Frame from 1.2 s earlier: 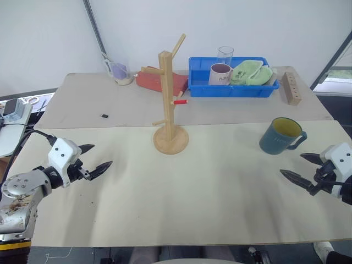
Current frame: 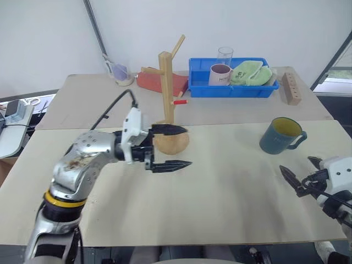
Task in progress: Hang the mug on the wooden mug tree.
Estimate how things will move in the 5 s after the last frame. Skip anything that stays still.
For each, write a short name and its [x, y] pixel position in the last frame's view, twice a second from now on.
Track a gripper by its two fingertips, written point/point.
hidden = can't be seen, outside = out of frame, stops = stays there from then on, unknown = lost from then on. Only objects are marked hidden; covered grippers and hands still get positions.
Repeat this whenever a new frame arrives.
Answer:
teal mug with yellow interior: [282, 136] [281, 136] [281, 135] [279, 134] [277, 133] [270, 135] [238, 129] [211, 123] [194, 121] [185, 121] [179, 121]
left gripper: [188, 130]/[193, 163] [206, 136]/[208, 169] [216, 139]/[218, 172] [217, 140]/[219, 173] [217, 139]/[219, 172] [209, 138]/[213, 170] [166, 132]/[176, 159] [144, 126]/[157, 151] [140, 121]/[154, 147] [142, 116]/[156, 143] [141, 113]/[156, 138]
right gripper: [279, 166]/[307, 157] [286, 154]/[316, 150] [287, 147]/[315, 146] [286, 142]/[311, 142] [288, 138]/[303, 137] [284, 133]/[289, 130] [248, 113]/[251, 109] [213, 102]/[214, 97] [191, 100]/[192, 95] [181, 100]/[181, 95] [183, 100]/[182, 86]

